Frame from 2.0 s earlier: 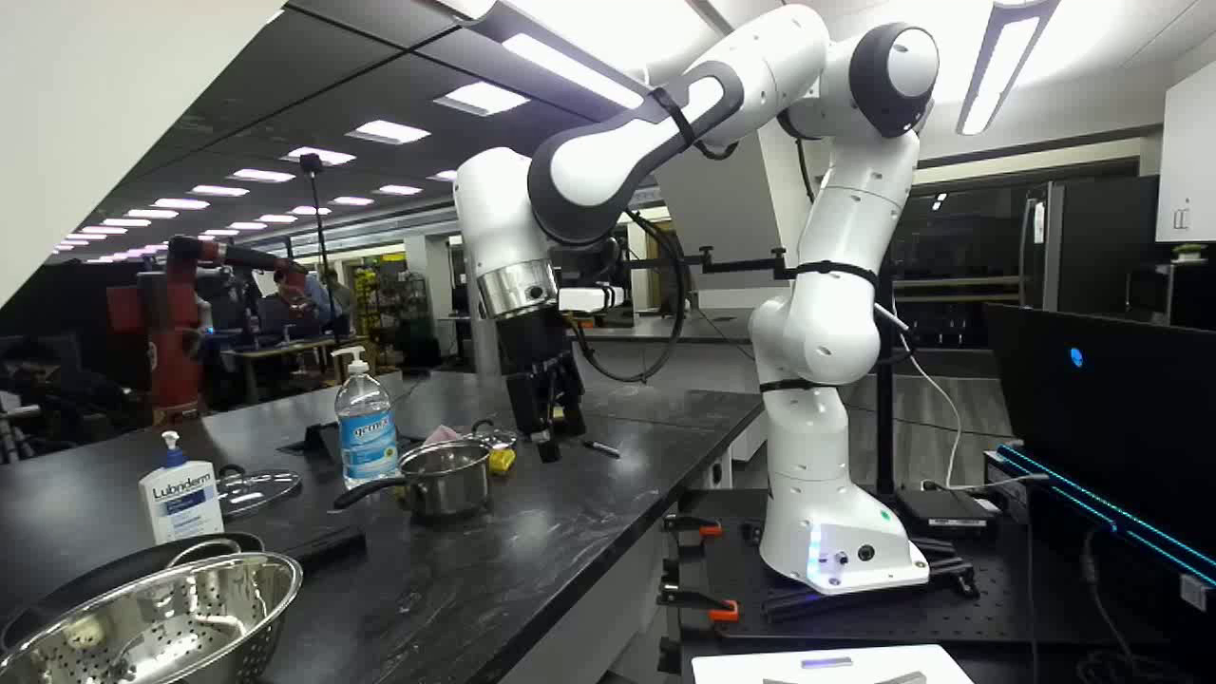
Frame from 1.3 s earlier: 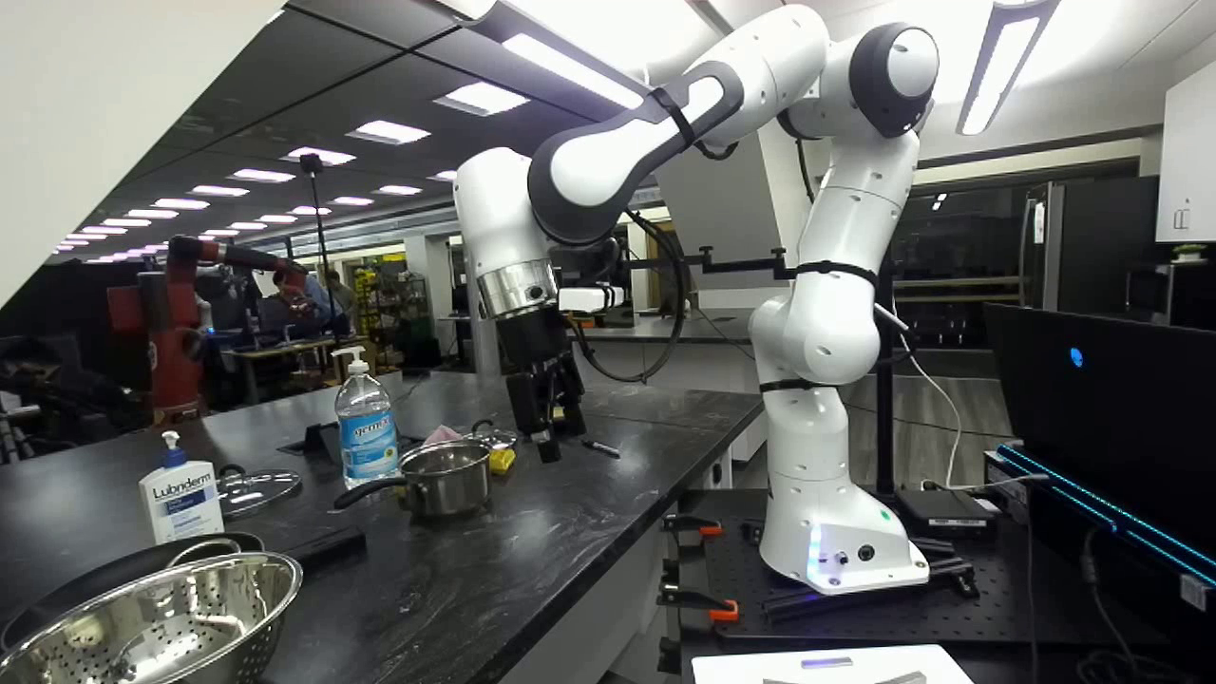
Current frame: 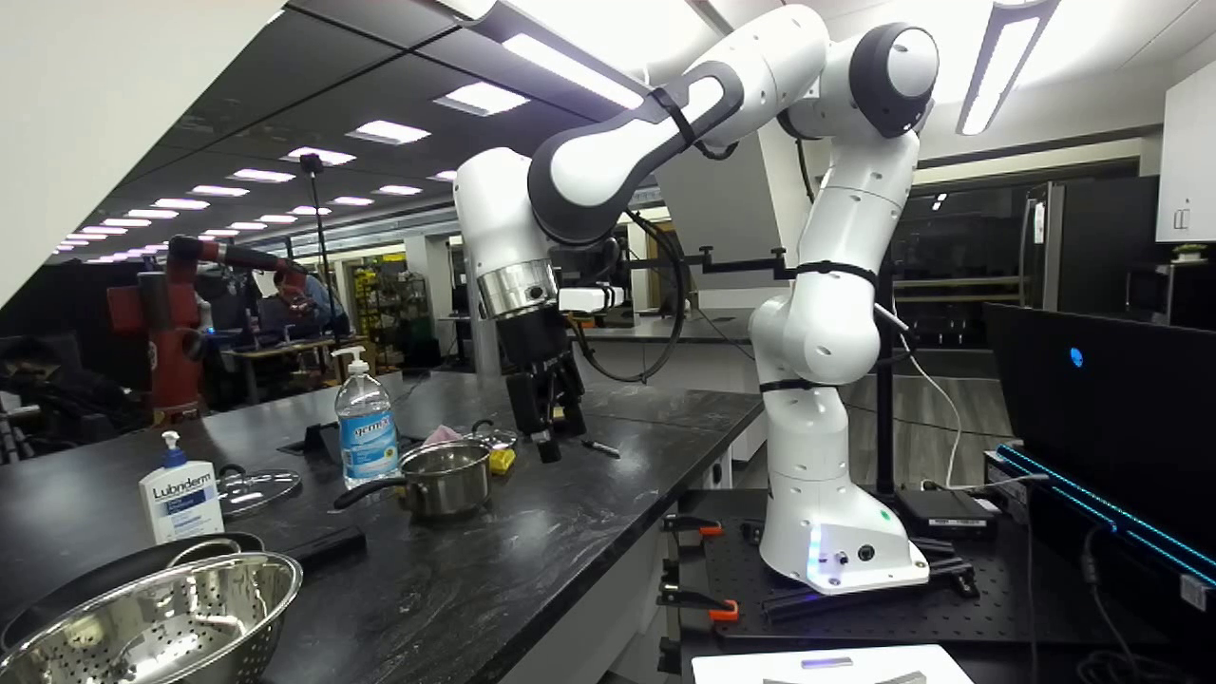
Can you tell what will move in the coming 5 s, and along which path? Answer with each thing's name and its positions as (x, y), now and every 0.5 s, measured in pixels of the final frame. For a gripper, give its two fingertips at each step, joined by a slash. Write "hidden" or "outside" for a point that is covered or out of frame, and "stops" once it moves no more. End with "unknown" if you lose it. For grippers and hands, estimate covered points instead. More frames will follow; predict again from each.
gripper: (576, 436)/(553, 459) (576, 436)/(553, 459) (576, 436)/(553, 459) (576, 436)/(553, 459) (554, 433)/(524, 455) (520, 422)/(483, 442) (518, 407)/(476, 423) (521, 394)/(477, 405) (528, 386)/(484, 395) (538, 376)/(493, 382) (551, 370)/(507, 375)

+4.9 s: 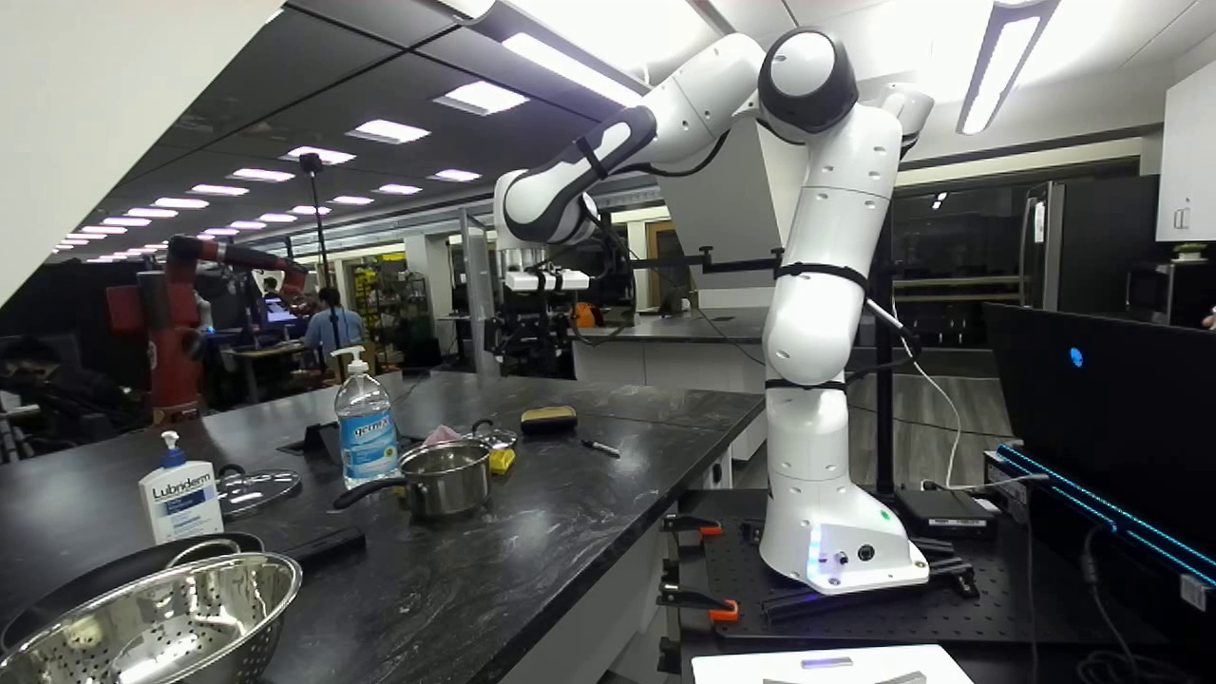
gripper: (550, 370)/(506, 376) (543, 366)/(500, 372) (516, 360)/(474, 366) (511, 359)/(470, 365) (524, 370)/(484, 378) (533, 388)/(495, 399) (532, 397)/(494, 409) (532, 409)/(496, 421) (540, 428)/(504, 442) (538, 428)/(503, 442) (517, 435)/(481, 447)

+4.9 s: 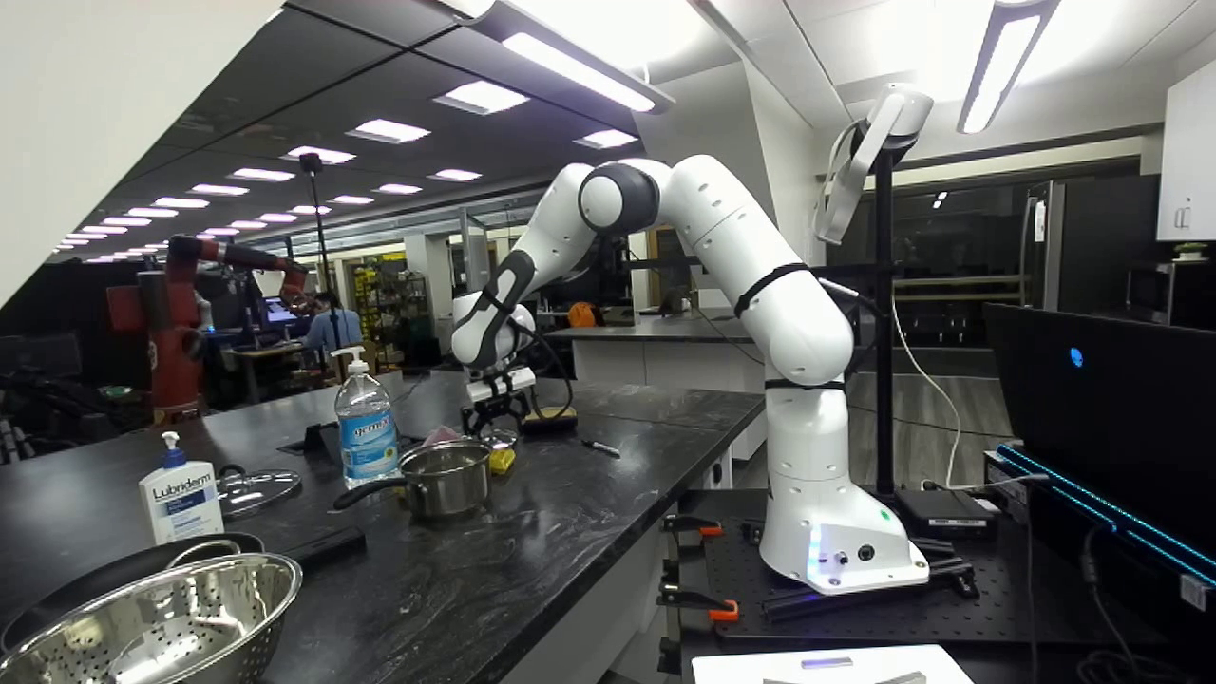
yellow packet: (502, 460) (502, 460) (504, 458) (502, 458) (494, 448) (481, 434) (456, 426) (436, 422) (424, 415) (414, 408) (411, 393)
gripper: (519, 434)/(484, 446) (518, 450)/(481, 463) (517, 457)/(491, 467) (509, 458)/(494, 463) (502, 449)/(486, 454) (491, 435)/(476, 440) (464, 423)/(448, 428) (443, 423)/(427, 429) (432, 412)/(416, 418) (420, 410)/(403, 418) (416, 395)/(398, 401)

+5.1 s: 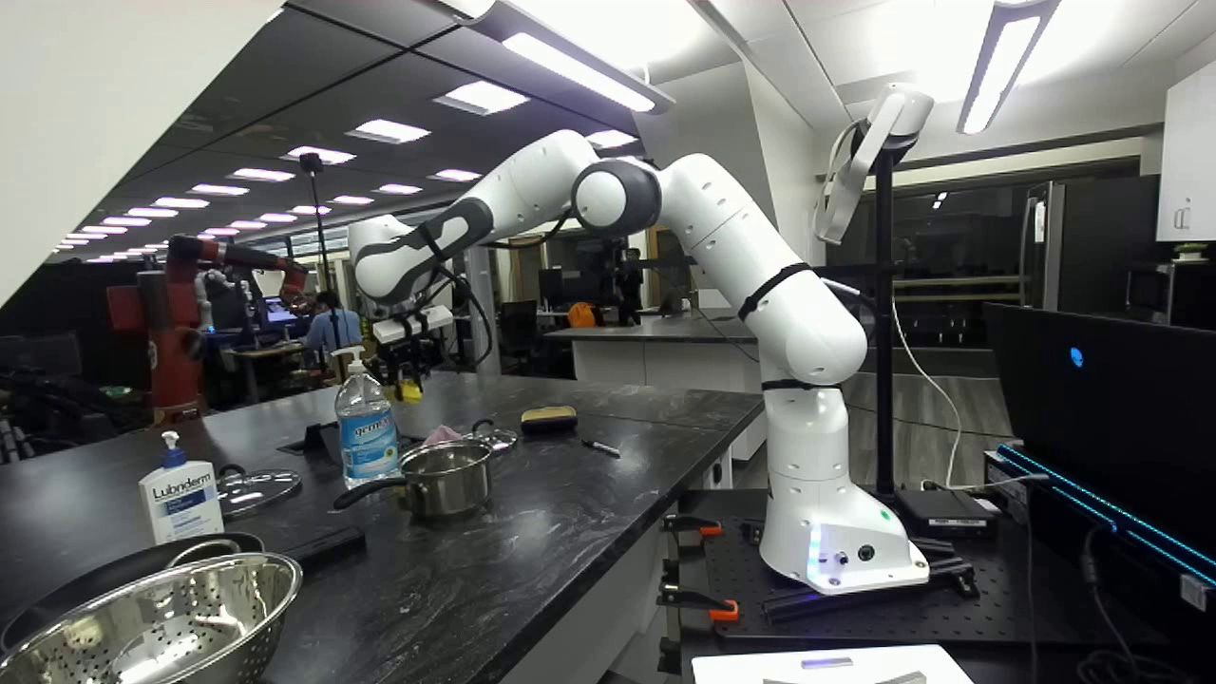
yellow packet: (410, 391) (427, 402) (445, 412) (453, 426) (461, 461) (446, 471) stops
gripper: (417, 391)/(400, 398) (434, 395)/(416, 402) (450, 410)/(433, 418) (460, 420)/(443, 429) (467, 416)/(439, 430) (471, 410)/(434, 431) (465, 402)/(428, 419) (469, 389)/(431, 403) (475, 390)/(437, 400) (484, 398)/(447, 407) (477, 408)/(441, 417)

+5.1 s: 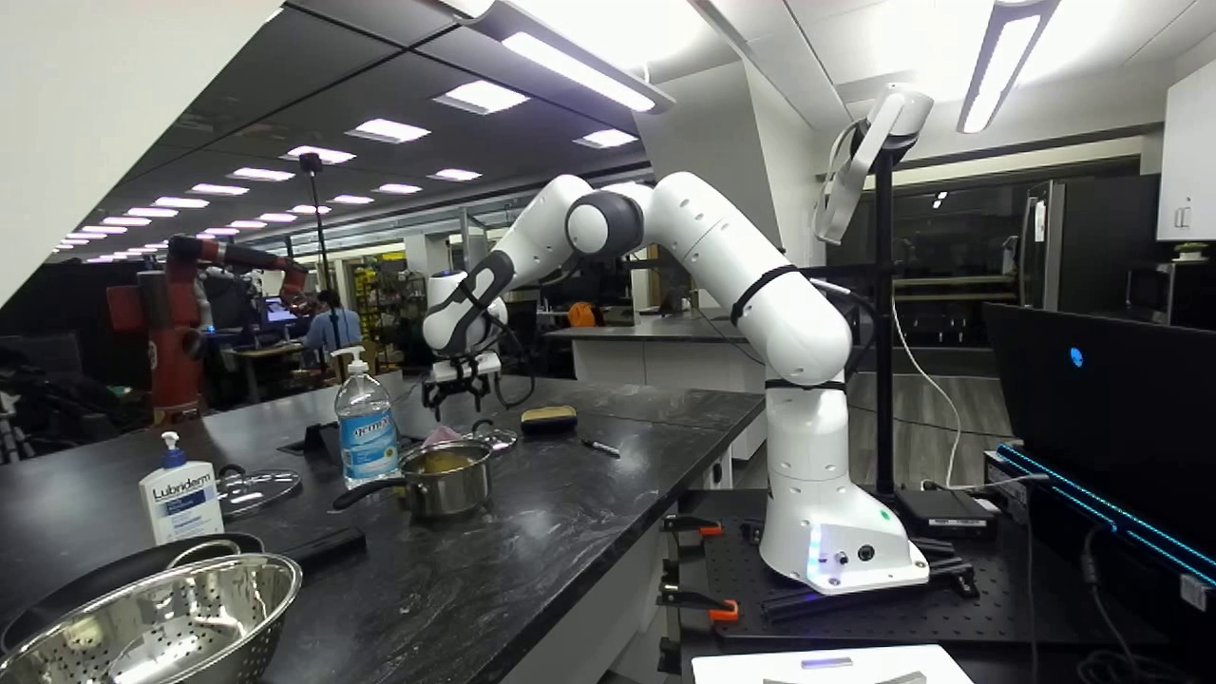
pink cloth: (443, 439) (443, 439) (442, 439) (434, 438) (426, 437) (415, 422) (405, 407) (399, 393) (421, 387) (443, 398) (452, 413)
gripper: (476, 409)/(440, 418) (462, 424)/(426, 432) (448, 436)/(424, 441) (434, 436)/(429, 437) (425, 426)/(421, 427) (413, 403)/(409, 404) (402, 382)/(398, 383) (395, 372)/(391, 373) (419, 367)/(414, 368) (438, 379)/(434, 381) (447, 394)/(443, 395)

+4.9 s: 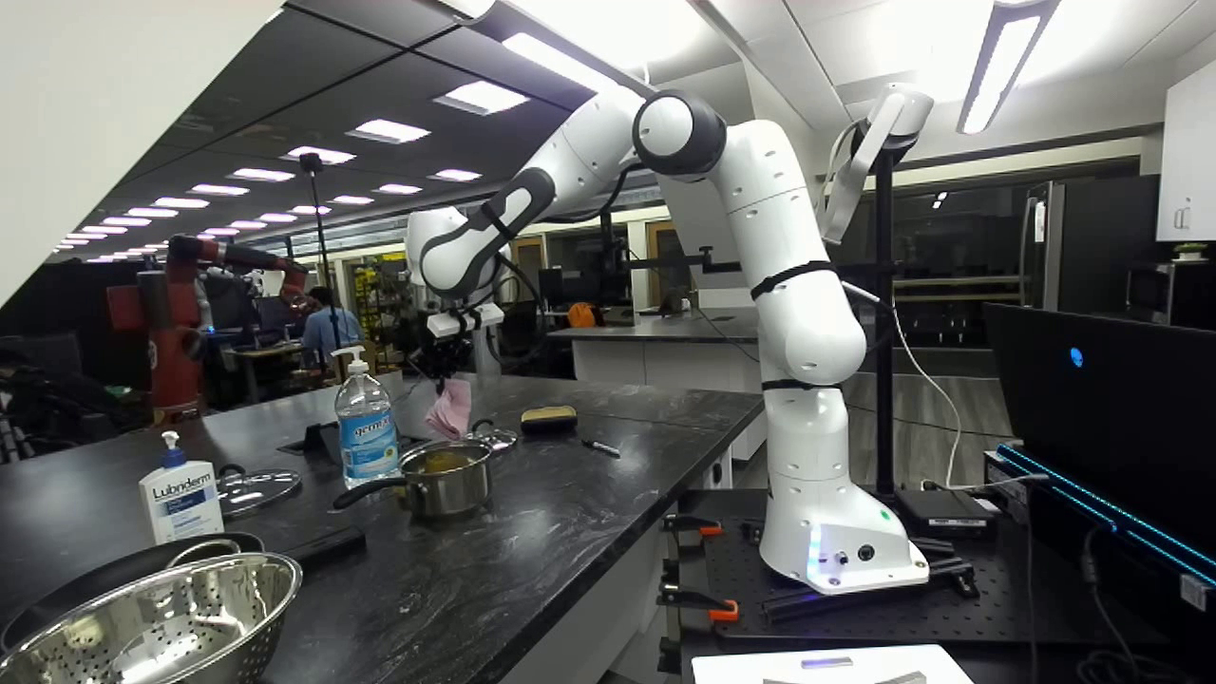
pink cloth: (450, 410) (455, 418) (456, 420) (456, 420) (456, 446) stops
gripper: (445, 391)/(441, 392) (450, 400)/(446, 401) (451, 400)/(446, 402) (451, 400)/(446, 402) (461, 399)/(439, 407) (468, 390)/(430, 405) (475, 372)/(437, 383) (486, 370)/(448, 377) (491, 384)/(453, 389) (494, 391)/(458, 393) (491, 400)/(457, 401)

